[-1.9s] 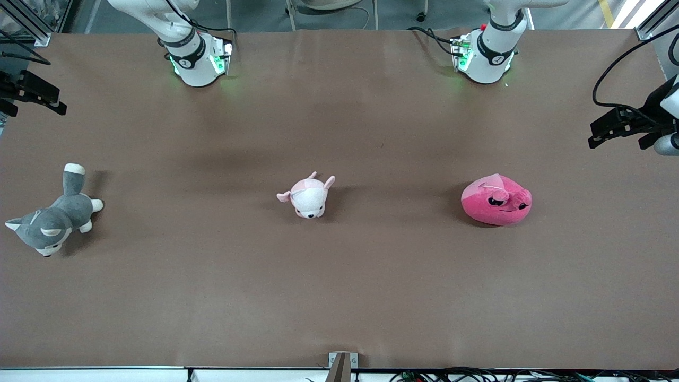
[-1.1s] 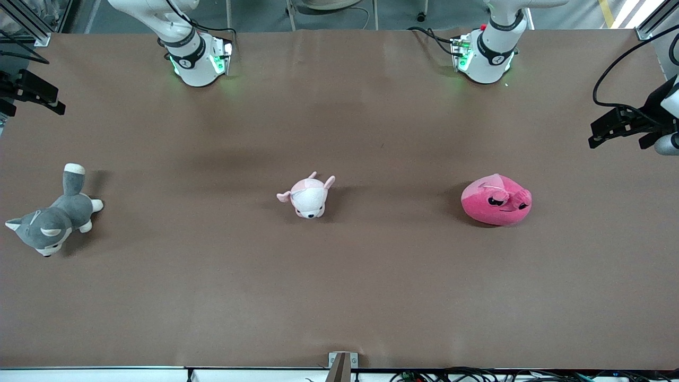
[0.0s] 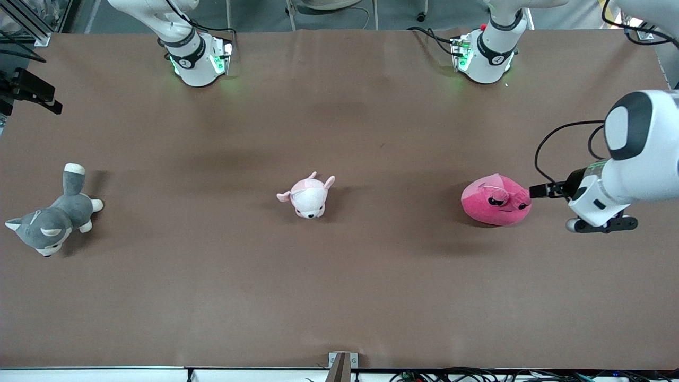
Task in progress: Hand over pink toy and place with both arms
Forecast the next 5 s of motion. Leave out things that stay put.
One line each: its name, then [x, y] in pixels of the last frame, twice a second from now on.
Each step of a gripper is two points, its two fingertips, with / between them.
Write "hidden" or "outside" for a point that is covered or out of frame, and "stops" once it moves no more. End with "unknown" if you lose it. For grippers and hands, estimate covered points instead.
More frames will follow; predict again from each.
bright pink round plush toy: [496, 201] [496, 201] [496, 201] [497, 201] [491, 199] [446, 173] [360, 152] [290, 147] stops
robot's left gripper: [533, 194]/[567, 192] [519, 198]/[551, 195] [513, 199]/[539, 196] [517, 200]/[528, 198] [516, 200]/[519, 199] [469, 164]/[473, 163] [369, 131]/[373, 129] [293, 127]/[296, 126] [286, 128]/[290, 127] stops
robot's right gripper: [12, 111]/[59, 110] [12, 111]/[58, 110] [9, 114]/[55, 114] [21, 143]/[63, 144] [40, 158]/[79, 164] [74, 148]/[107, 166] [137, 126]/[158, 156] [206, 94]/[222, 128] [217, 94]/[230, 127] [239, 111]/[253, 142] [252, 121]/[262, 143]

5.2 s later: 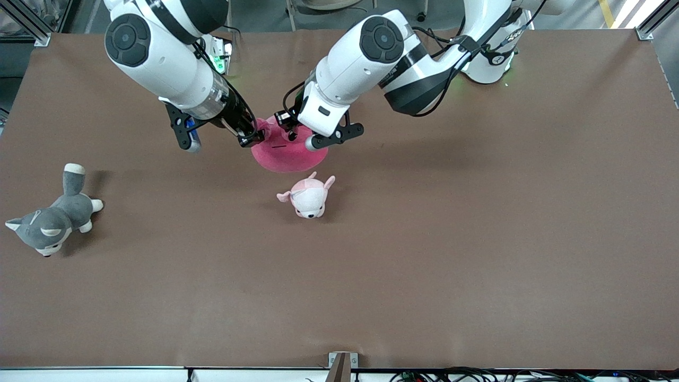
bright pink round plush toy: [290, 145] [290, 146] [259, 156] [200, 175] [187, 184] [185, 189] stops
robot's left gripper: [286, 128]/[289, 127] [285, 129]/[291, 128] [281, 136]/[311, 129] [360, 135]/[397, 127] [489, 136]/[530, 130] [562, 137]/[604, 135] [566, 125]/[610, 122] [570, 129]/[614, 126] [583, 136]/[629, 132] [582, 139]/[627, 137] [586, 140]/[631, 138]
robot's right gripper: [255, 126]/[261, 140] [258, 132]/[259, 135] [238, 142]/[239, 145] [173, 163]/[174, 166] [160, 174]/[163, 178] [133, 175]/[151, 191] [75, 179]/[108, 187] [38, 165]/[77, 171] [46, 161]/[85, 167] [40, 135]/[81, 141] [32, 119]/[73, 125]

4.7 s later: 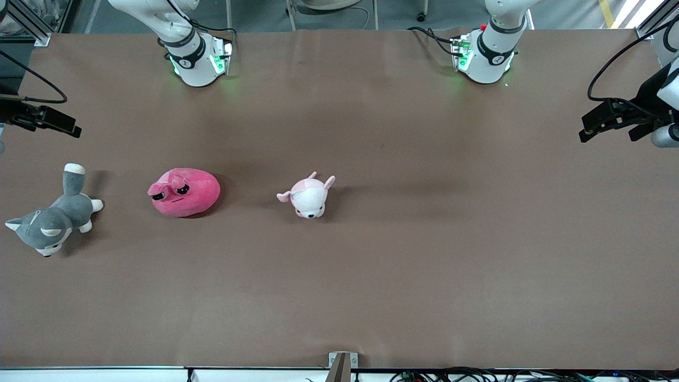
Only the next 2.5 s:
robot's right gripper: [37, 127]/[78, 133] [31, 112]/[72, 118] [24, 108]/[66, 114] [22, 108]/[65, 111] stops

